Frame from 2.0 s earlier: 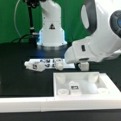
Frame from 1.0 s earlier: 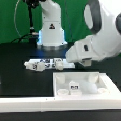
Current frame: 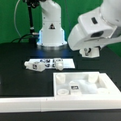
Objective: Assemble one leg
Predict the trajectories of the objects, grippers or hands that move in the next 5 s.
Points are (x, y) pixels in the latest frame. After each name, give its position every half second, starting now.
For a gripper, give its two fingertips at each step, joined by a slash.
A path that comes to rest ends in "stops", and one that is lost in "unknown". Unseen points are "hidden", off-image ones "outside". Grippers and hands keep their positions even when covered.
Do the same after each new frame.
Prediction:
white table leg with tags: (90, 52) (92, 54) (93, 59) (94, 65) (94, 70) (101, 73) (105, 77) (104, 79) stops
gripper: (90, 53)/(97, 51) (90, 51)/(97, 50) (90, 50)/(100, 47) (88, 53)/(98, 52) (88, 62)/(98, 61) (95, 64)/(105, 63) (99, 68)/(108, 67) (98, 72)/(108, 71) (94, 73)/(112, 71) (96, 71)/(117, 67) (94, 73)/(116, 69)

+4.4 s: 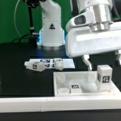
gripper: (94, 70)/(116, 67) (94, 74)/(116, 69) (94, 73)/(116, 68) (96, 75)/(113, 72) (99, 74)/(109, 72) (98, 74)/(108, 74) (98, 73)/(107, 75) (100, 72)/(105, 76) (99, 72)/(107, 76) (95, 74)/(117, 76) (93, 76)/(117, 74)

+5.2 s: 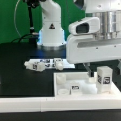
gripper: (93, 77)/(116, 74) (99, 76)/(110, 75) (102, 73)/(110, 76) (102, 73)/(112, 78) (94, 76)/(119, 76) (93, 79)/(115, 75) (97, 78)/(112, 76) (98, 77)/(109, 77) (100, 75)/(108, 78) (98, 75)/(108, 80) (93, 77)/(117, 77)

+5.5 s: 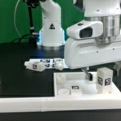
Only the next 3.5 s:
gripper: (92, 80)/(113, 76) (98, 78)/(108, 77) (99, 77)/(109, 78) (104, 76)/(110, 80) (106, 76)/(108, 80) (106, 77)/(105, 80) (106, 76)/(105, 82) (107, 61)/(112, 65)

